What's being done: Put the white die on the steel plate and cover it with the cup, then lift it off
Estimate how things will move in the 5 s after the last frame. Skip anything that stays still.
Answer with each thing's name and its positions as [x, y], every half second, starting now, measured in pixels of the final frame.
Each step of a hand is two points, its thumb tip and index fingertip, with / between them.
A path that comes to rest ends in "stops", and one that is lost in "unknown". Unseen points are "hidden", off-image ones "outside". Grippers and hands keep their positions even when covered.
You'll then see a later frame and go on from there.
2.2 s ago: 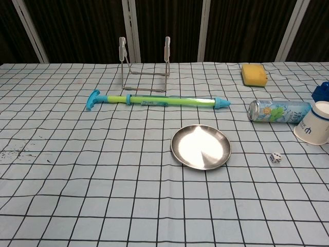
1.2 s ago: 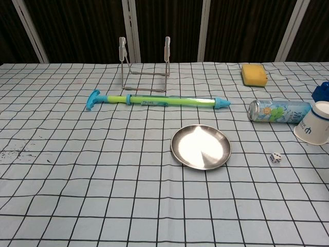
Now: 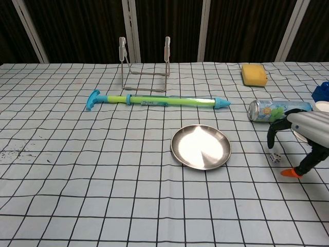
white die: [276, 157] [276, 157] [276, 156] [278, 156] [279, 156] [274, 150] [240, 144] [206, 139] [197, 139] [197, 144] [199, 145]
robot hand with orange thumb tip: [282, 173]/[270, 147] [273, 166]/[265, 149] [276, 161]/[271, 148] [281, 162]/[277, 150] [281, 161]/[278, 150] [275, 154]/[274, 144] [241, 148]/[239, 137] [207, 143]/[205, 133] [197, 143]/[196, 133] [200, 149]/[192, 129] [226, 135]/[207, 93]

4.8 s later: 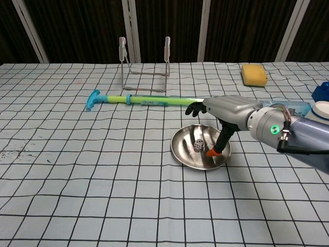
robot hand with orange thumb tip: [207, 154]/[187, 114] [265, 98]/[247, 52] [323, 116]/[301, 74] [324, 121]/[304, 87] [328, 122]/[321, 97] [328, 119]/[319, 100] [328, 119]/[318, 100] [328, 121]/[320, 96] [328, 122]/[317, 100] [328, 123]/[319, 104] [328, 123]/[319, 104]

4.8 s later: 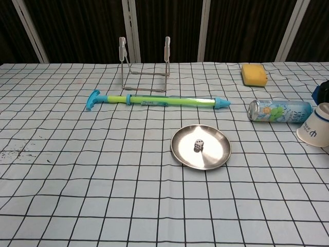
white die: [199, 145] [199, 145] [199, 145] [199, 145] [199, 144] [198, 145] hidden hidden hidden hidden [196, 137]
round steel plate: [201, 147] [201, 147] [201, 147] [201, 147] [201, 147] [201, 147] [201, 147] [201, 147] [200, 147] [196, 146] [200, 140]
white paper cup with blue stripe: [318, 126] [315, 123] [308, 117] [261, 121] [231, 126] [217, 129] [209, 130] [205, 134] [201, 136] [194, 133] [205, 121]
robot hand with orange thumb tip: [328, 123]/[320, 105] [326, 122]/[317, 102] [319, 116]/[309, 95] [270, 120]/[259, 98] [239, 126]/[228, 104] [223, 129]/[213, 107] [215, 130]/[204, 108] [210, 135]/[199, 113] [203, 137]/[193, 115] [194, 134]/[185, 113] [206, 122]/[197, 101]

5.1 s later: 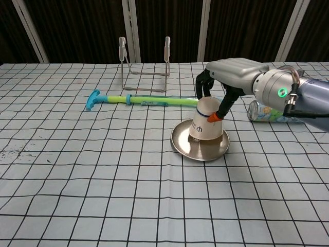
white die: [196, 137] hidden hidden hidden hidden hidden [173, 131] hidden [203, 129] stops
round steel plate: [200, 139] [207, 137] [204, 139] [189, 138] [189, 138] [191, 137] [195, 137] [198, 141] stops
white paper cup with blue stripe: [207, 119] [220, 128] [203, 136] [183, 131] [194, 119] [194, 129] [189, 134] [189, 122] [215, 92] [281, 116] [301, 130]
robot hand with orange thumb tip: [208, 120]/[199, 99] [223, 129]/[213, 107] [204, 137]/[193, 116] [181, 132]/[172, 111] [194, 120]/[186, 99] [195, 130]/[185, 109] [189, 136]/[178, 114] [188, 124]/[178, 103] [215, 94]/[206, 72] [284, 117]/[272, 96] [304, 131]/[292, 109]

